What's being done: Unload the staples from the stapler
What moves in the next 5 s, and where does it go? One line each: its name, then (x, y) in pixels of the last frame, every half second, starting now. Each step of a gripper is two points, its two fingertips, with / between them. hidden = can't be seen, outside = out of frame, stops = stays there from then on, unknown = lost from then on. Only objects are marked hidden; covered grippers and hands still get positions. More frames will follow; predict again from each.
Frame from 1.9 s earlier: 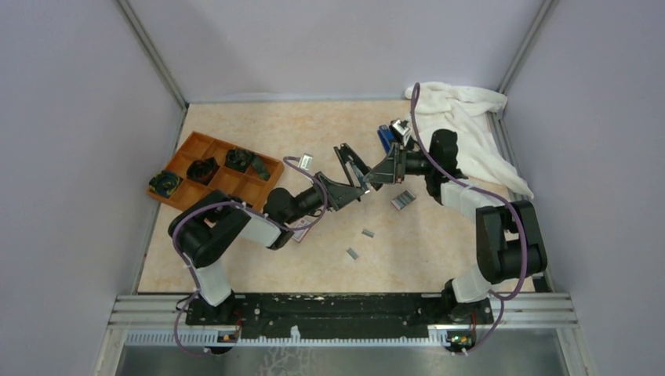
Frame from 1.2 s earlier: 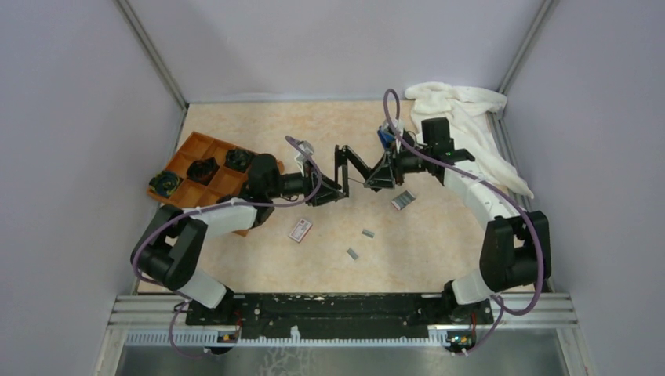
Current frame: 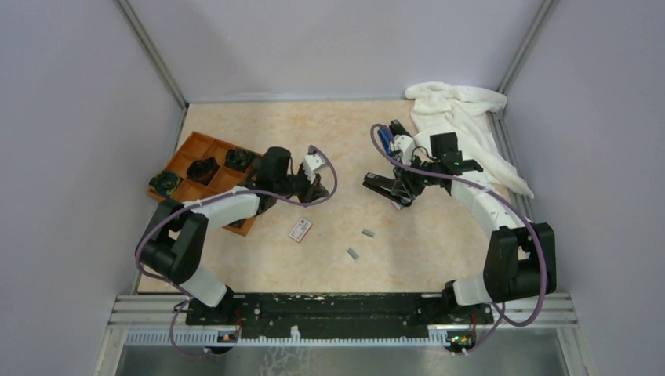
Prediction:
black stapler: (388, 189) (377, 183) (361, 167) (362, 169) (362, 169) (362, 169) (362, 169) (361, 170) (357, 171) (363, 183) (366, 185)
silver staple strip: hidden hidden hidden hidden hidden hidden hidden hidden hidden (345, 214) (355, 226)
robot's left gripper: (328, 193)/(328, 193) (329, 183)/(337, 198) (363, 191)/(367, 202) (375, 182)/(380, 193) (368, 192)/(375, 201) (373, 189)/(377, 202) (382, 183)/(384, 191) (382, 182)/(383, 187) (339, 181)/(342, 189) (334, 192)/(337, 201) (334, 193)/(337, 203)
robot's right gripper: (393, 190)/(397, 185) (381, 176)/(385, 172) (373, 170)/(373, 167) (374, 172)/(374, 168) (374, 172)/(374, 169) (374, 172)/(374, 169) (374, 173)/(374, 169) (374, 174)/(374, 170) (373, 176)/(375, 170) (383, 198)/(385, 191) (383, 200)/(385, 193)

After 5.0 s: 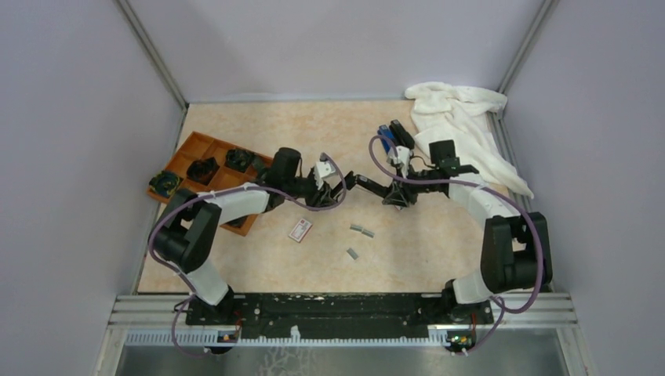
black stapler: (366, 187) (365, 164) (368, 169) (372, 169) (387, 162) (422, 168) (451, 194) (460, 204) stops
robot's left gripper: (334, 194)/(337, 203) (366, 177)/(369, 185) (360, 197)/(366, 216) (318, 164)/(343, 170) (317, 168)/(345, 174) (310, 169)/(339, 172) (310, 169)/(339, 172) (310, 169)/(339, 173) (317, 173)/(343, 183) (269, 156)/(294, 150) (271, 147)/(292, 133)
robot's right gripper: (384, 200)/(385, 193) (375, 175)/(377, 169) (376, 180)/(378, 175) (382, 181)/(384, 175) (393, 174)/(397, 169) (445, 175)/(453, 173) (463, 208)/(471, 206) (460, 211)/(476, 207) (444, 174)/(464, 163) (406, 187)/(415, 173) (408, 187)/(418, 172)

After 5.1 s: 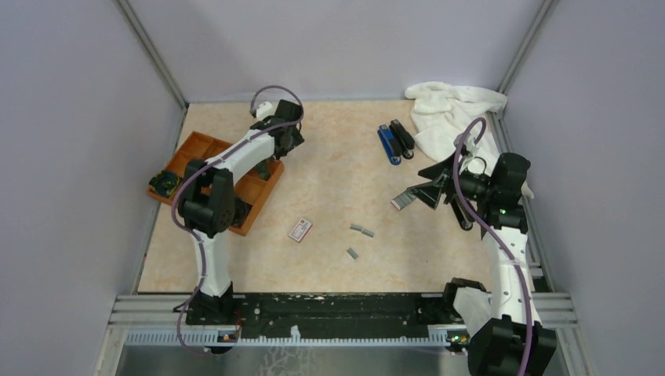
orange compartment tray: (215, 182) (215, 182) (217, 179) (228, 166) (234, 151) stops
robot's left gripper: (271, 155)/(290, 141) (264, 164)/(279, 154) (272, 162)/(277, 159) (280, 167)/(285, 166) (264, 167)/(279, 168) (280, 146)/(300, 148) (312, 202)/(322, 202) (307, 140)/(316, 144) (281, 143)/(293, 149) (290, 146)/(302, 153) (285, 146)/(297, 155)
robot's right gripper: (408, 187)/(419, 171) (408, 187)/(419, 171) (408, 187)/(420, 172) (408, 186)/(420, 171) (408, 186)/(420, 171) (409, 187)/(421, 171) (412, 186)/(427, 173) (414, 187)/(431, 177) (412, 184)/(427, 178) (405, 196)/(419, 191) (402, 199)/(413, 195)

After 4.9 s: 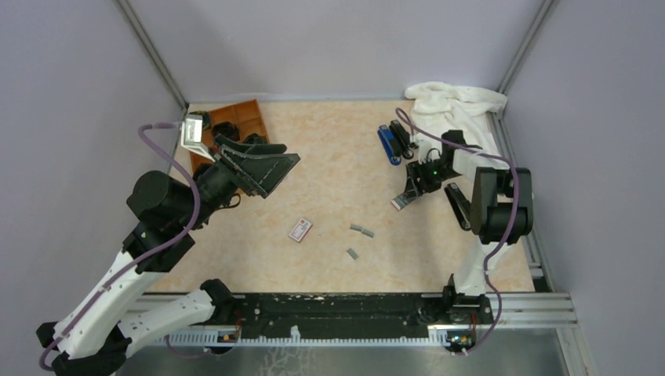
robot's left gripper: (285, 146)/(297, 155) (290, 147)/(300, 158) (300, 160)/(317, 167) (310, 197)/(329, 209) (320, 206)/(334, 231) (344, 240)/(340, 265) (351, 242)/(346, 259) (351, 246)/(347, 261) (353, 246)/(348, 260) (354, 250)/(351, 258) (353, 256)/(352, 261)
robot's right gripper: (403, 198)/(414, 194) (400, 201)/(409, 198) (402, 194)/(413, 188) (387, 199)/(394, 182) (376, 233)/(378, 211) (380, 231)/(381, 208) stops

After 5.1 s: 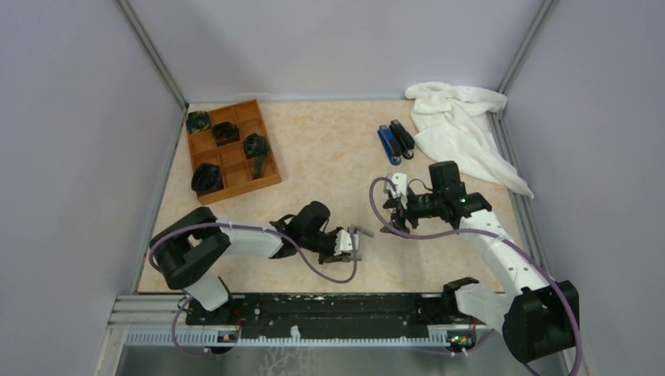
silver staple strip: (355, 257) (356, 257) (354, 257) (354, 257) (355, 248) (352, 224) (350, 208) (353, 204) (356, 193) (358, 189) (359, 189)
robot's left gripper: (350, 256)/(350, 261) (352, 252)/(352, 265) (355, 255)/(355, 262) (355, 258)/(355, 260) (351, 256)/(351, 256) (352, 225)/(352, 225) (346, 210)/(346, 210) (350, 207)/(350, 207) (353, 193)/(353, 193) stops
robot's right gripper: (380, 229)/(383, 207) (380, 229)/(383, 207) (380, 229)/(383, 207) (380, 229)/(383, 207) (378, 230)/(380, 209) (365, 199)/(368, 179) (367, 192)/(370, 181) (360, 189)/(362, 179) stops

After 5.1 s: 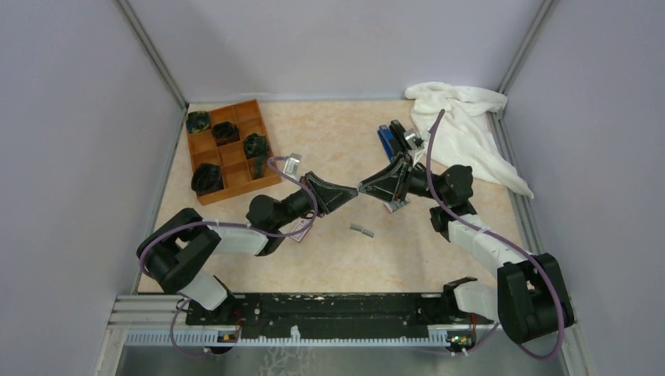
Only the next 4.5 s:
silver staple strip: (359, 189) (360, 190) (361, 190) (372, 189) (389, 189) hidden hidden hidden hidden hidden
robot's left gripper: (357, 191)/(357, 191) (358, 193)/(358, 193) (355, 191)/(357, 197) (324, 195)/(332, 209) (313, 204)/(328, 218) (351, 198)/(370, 218) (343, 198)/(366, 217) stops
robot's right gripper: (359, 186)/(359, 182) (359, 185)/(359, 183) (359, 185)/(359, 184) (371, 169)/(372, 168) (392, 182)/(393, 182) (389, 187)/(390, 186) (391, 191)/(392, 190) (391, 195)/(392, 194) stops

